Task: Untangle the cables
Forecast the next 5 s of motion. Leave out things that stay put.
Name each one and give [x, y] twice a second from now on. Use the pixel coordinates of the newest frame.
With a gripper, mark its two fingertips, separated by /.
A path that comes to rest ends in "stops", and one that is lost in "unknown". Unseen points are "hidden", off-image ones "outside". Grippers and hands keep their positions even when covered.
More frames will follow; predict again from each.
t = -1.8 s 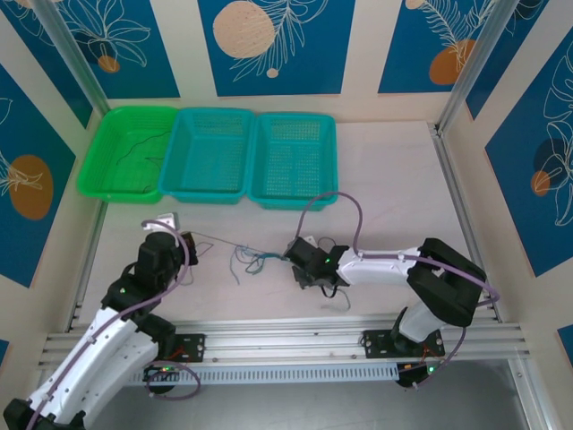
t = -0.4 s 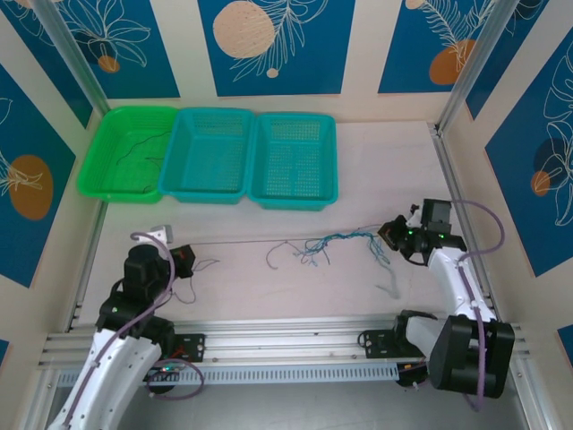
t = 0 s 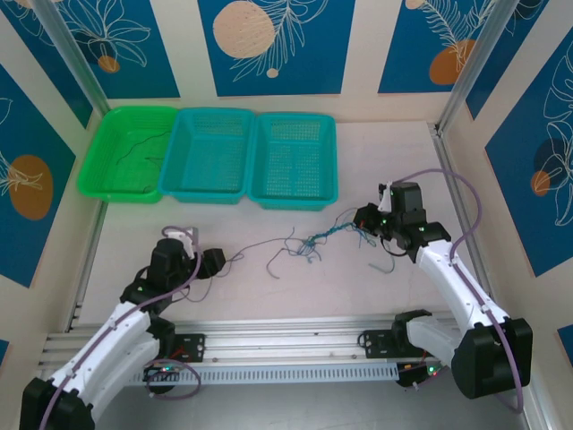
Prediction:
thin black cable: [309, 242] [309, 229] [300, 231] [307, 229] [314, 226] [317, 230] [322, 239] [324, 245] [322, 242] [322, 230] [322, 231]
thin black cable: [237, 258] [249, 244] [246, 246] [250, 243] [254, 241] [260, 241] [265, 245] [269, 247] [269, 247] [294, 236] [300, 240]
blue cable: [336, 237] [324, 224] [315, 226] [323, 224] [331, 222] [335, 225] [342, 238] [344, 249] [342, 242] [338, 226] [334, 228]
green cable: [354, 240] [345, 228] [338, 226] [344, 231] [350, 236] [352, 238] [355, 243] [355, 247] [353, 240] [347, 224] [343, 225]
robot's left gripper: [204, 255]/[221, 252] [260, 235]/[274, 250] [263, 220]/[277, 238] [265, 217]/[282, 237] [288, 218]/[299, 224] [324, 220]/[334, 224] [326, 222]/[326, 222] [298, 229]/[298, 229] [310, 245]/[320, 252] [314, 224]/[334, 231] [313, 215]/[325, 219]
robot's right gripper: [363, 216]/[364, 216] [342, 197]/[342, 197] [330, 197]/[331, 197] [343, 188]/[344, 188] [355, 196]/[356, 197] [355, 200]/[356, 200] [382, 206]/[382, 206] [372, 225]/[381, 236] [363, 227]/[380, 243] [362, 225]/[377, 243] [361, 220]/[377, 238]

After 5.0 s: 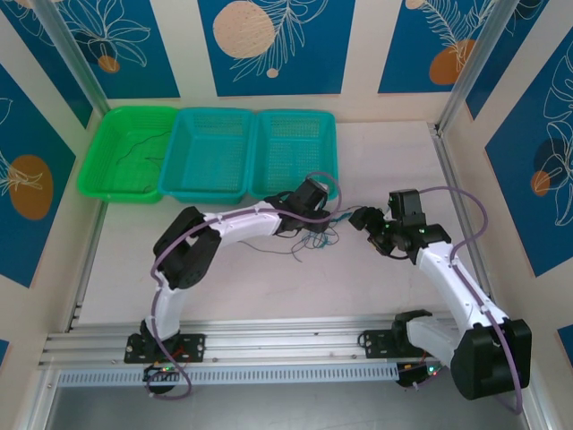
thin black cable: [322, 231] [318, 233] [305, 238] [307, 236] [319, 230] [318, 224] [294, 228] [291, 235] [291, 237] stops
thin black cable: [300, 240] [297, 240] [293, 245] [293, 245] [297, 242] [300, 242] [291, 253] stops
blue cable: [334, 228] [331, 233] [327, 238] [340, 238] [364, 234] [360, 231] [329, 233] [322, 235] [320, 236] stops
green cable: [343, 225] [338, 229] [333, 234] [345, 234] [369, 232] [365, 228] [329, 228] [324, 229] stops
robot's left gripper: [312, 215]/[326, 219] [320, 225]/[320, 225] [322, 234]/[322, 234] [300, 238]/[300, 238] [247, 227]/[247, 227] [256, 240]/[264, 245] [275, 233]/[287, 251] [317, 236]/[326, 261] [324, 247]/[324, 248] [317, 252]/[317, 253] [317, 254]/[317, 255]
robot's right gripper: [361, 220]/[377, 238] [349, 221]/[364, 239] [335, 218]/[348, 234] [344, 222]/[345, 224] [380, 216]/[381, 218] [375, 213]/[377, 215] [328, 205]/[329, 205] [320, 204]/[322, 204] [338, 208]/[346, 209] [323, 243]/[333, 241] [311, 240]/[313, 239]

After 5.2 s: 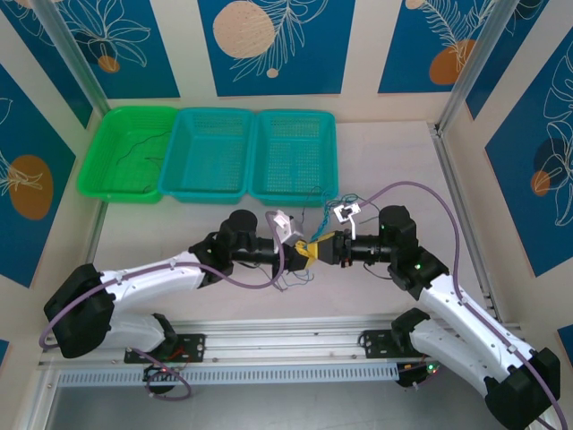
thin black cable: [291, 242] [285, 242] [255, 260] [260, 258] [265, 258] [267, 250] [266, 237] [265, 235] [262, 236] [255, 239] [247, 241]
thin black cable: [294, 253] [288, 251] [276, 262] [279, 260] [285, 260] [286, 256] [284, 252] [276, 256] [273, 258] [275, 247] [280, 236]
blue cable: [316, 236] [312, 238] [294, 260] [295, 259] [304, 266] [304, 269] [304, 271] [300, 266] [299, 265] [301, 250] [334, 229]
green cable: [321, 230] [313, 233] [306, 263] [308, 259] [311, 266] [311, 266] [309, 264] [302, 260] [300, 259] [305, 244] [342, 223]
robot's left gripper: [317, 253]/[317, 254] [311, 238]/[316, 258] [260, 186]/[278, 206] [268, 227]/[286, 238] [285, 238]/[300, 258] [302, 240]/[302, 240] [292, 194]/[292, 194] [287, 206]/[287, 206] [281, 222]/[281, 222] [264, 223]/[264, 223] [219, 229]/[219, 229]
robot's right gripper: [310, 240]/[313, 239] [312, 242]/[312, 242] [313, 244]/[313, 244] [313, 245]/[314, 245] [315, 257]/[315, 256] [315, 258]/[315, 258] [316, 269]/[326, 267] [315, 226]/[328, 231] [286, 216]/[302, 228] [306, 225]/[306, 226] [379, 212]/[380, 213]

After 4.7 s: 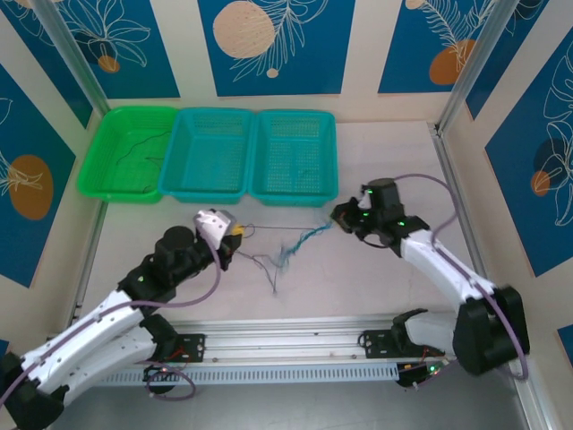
thin black cable: [251, 240] [244, 241] [232, 233] [212, 211] [169, 155] [116, 99] [152, 130] [152, 139] [119, 124] [136, 147] [139, 158]
thin black cable: [276, 240] [282, 233] [284, 232] [276, 238] [298, 223] [336, 211] [331, 208] stops
blue cable: [303, 240] [355, 222] [385, 217] [382, 233] [397, 246] [416, 254] [403, 245] [396, 239] [394, 236] [393, 237] [385, 232]
green cable: [309, 233] [365, 216] [396, 213] [389, 229] [403, 245] [421, 254] [407, 244] [405, 231] [403, 227] [401, 227] [394, 223]
robot's left gripper: [240, 227]/[240, 227] [215, 231]/[215, 231] [168, 210]/[168, 210] [191, 179]/[191, 179] [117, 24]/[117, 24] [87, 49]/[87, 49] [105, 91]/[105, 91] [102, 110]/[102, 110] [68, 36]/[68, 36] [106, 117]/[121, 111] [114, 105]/[144, 95]
robot's right gripper: [338, 213]/[338, 214] [400, 213]/[401, 213] [463, 205]/[463, 206] [414, 214]/[414, 215] [422, 222]/[423, 222] [467, 254]/[467, 255] [446, 237]/[447, 238] [443, 223]/[443, 224] [440, 216]/[441, 216] [439, 217]/[440, 218] [432, 213]/[432, 213]

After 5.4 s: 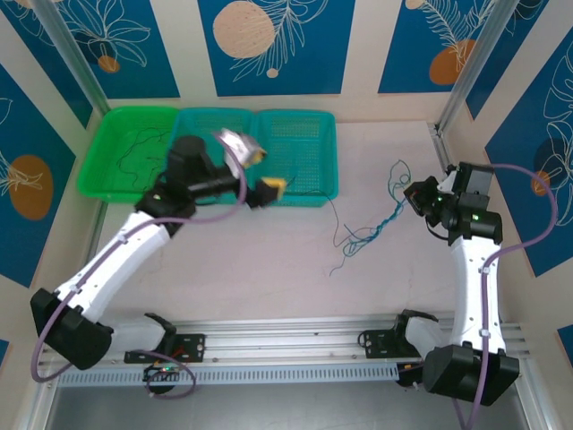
thin black cable: [324, 209] [318, 209] [315, 208] [312, 206] [320, 209] [324, 211] [314, 205] [306, 203] [302, 205] [297, 208] [293, 212]
blue cable: [376, 224] [362, 219] [361, 216] [360, 213] [389, 223] [389, 223] [355, 208] [336, 209] [329, 222] [323, 232] [316, 239]
green cable: [383, 211] [365, 204] [370, 201] [375, 198] [401, 213] [394, 213] [357, 200] [339, 208] [333, 230] [324, 242] [313, 248]
robot's left gripper: [263, 153]/[282, 180] [339, 197]/[343, 216] [360, 227]/[360, 239] [349, 230]/[349, 230] [324, 208]/[324, 208] [270, 176]/[270, 176] [305, 204]/[315, 218] [322, 213]/[322, 213] [316, 211]/[316, 211] [310, 228]/[310, 228] [306, 236]/[306, 236]
robot's right gripper: [415, 194]/[416, 195] [393, 184]/[394, 184] [390, 184]/[390, 184] [400, 189]/[400, 189] [417, 220]/[417, 221] [446, 224]/[447, 225] [386, 178]/[387, 178] [368, 170]/[368, 170] [395, 213]/[416, 237] [332, 204]/[356, 205] [309, 241]/[324, 235]

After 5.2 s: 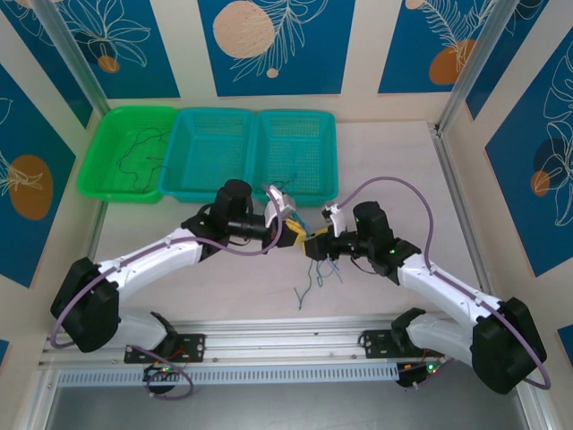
thin black cable: [291, 213] [295, 215] [336, 219] [320, 201] [300, 218] [294, 225] [292, 229] [297, 241] [300, 244] stops
blue cable: [313, 242] [313, 224] [392, 215] [424, 223] [434, 220] [408, 205] [373, 186] [346, 178] [384, 183] [418, 189] [424, 190]
green cable: [308, 251] [307, 229] [383, 220] [415, 228] [422, 228] [395, 214] [361, 198] [334, 191] [376, 196] [409, 202] [415, 203]
robot's left gripper: [306, 234]/[306, 234] [305, 231]/[305, 231] [300, 235]/[300, 235] [201, 169]/[201, 169] [99, 183]/[99, 183] [201, 204]/[223, 212] [274, 195]/[291, 220] [325, 169]/[335, 200] [305, 189]/[324, 213] [327, 252]/[338, 283] [325, 265]/[325, 265]
robot's right gripper: [305, 238]/[315, 234] [319, 220]/[320, 220] [397, 221]/[398, 223] [440, 235]/[440, 237] [440, 237]/[440, 239] [385, 194]/[386, 196] [362, 172]/[363, 173] [341, 183]/[342, 183] [373, 183]/[374, 184] [426, 203]/[427, 205] [425, 202]/[426, 204]

